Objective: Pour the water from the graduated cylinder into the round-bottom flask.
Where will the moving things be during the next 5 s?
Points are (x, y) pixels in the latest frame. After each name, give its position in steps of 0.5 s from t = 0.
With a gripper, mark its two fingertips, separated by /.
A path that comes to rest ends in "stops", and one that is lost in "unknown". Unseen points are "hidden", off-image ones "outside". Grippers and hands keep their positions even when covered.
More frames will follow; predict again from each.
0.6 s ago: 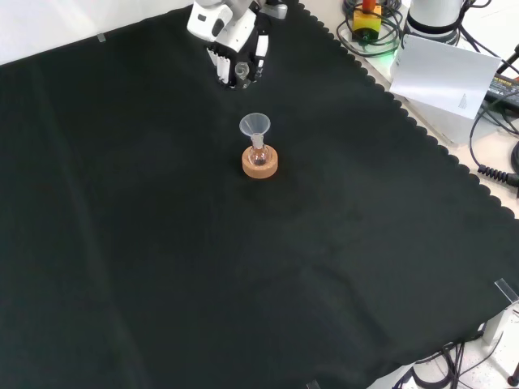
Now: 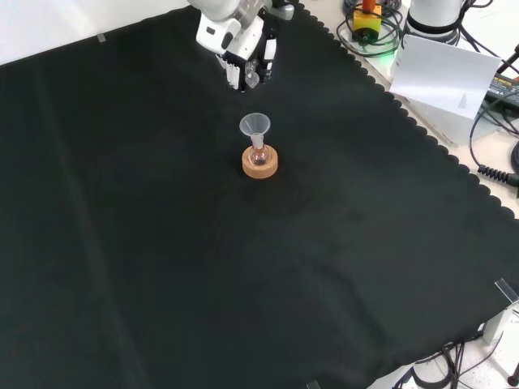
clear graduated cylinder: (251, 75) (251, 81) (252, 86) (252, 88) (255, 90) stops
robot gripper: (241, 90)/(264, 81) (242, 94)/(265, 84) (242, 99)/(266, 87) (242, 100)/(265, 88) (244, 103)/(268, 88) stops

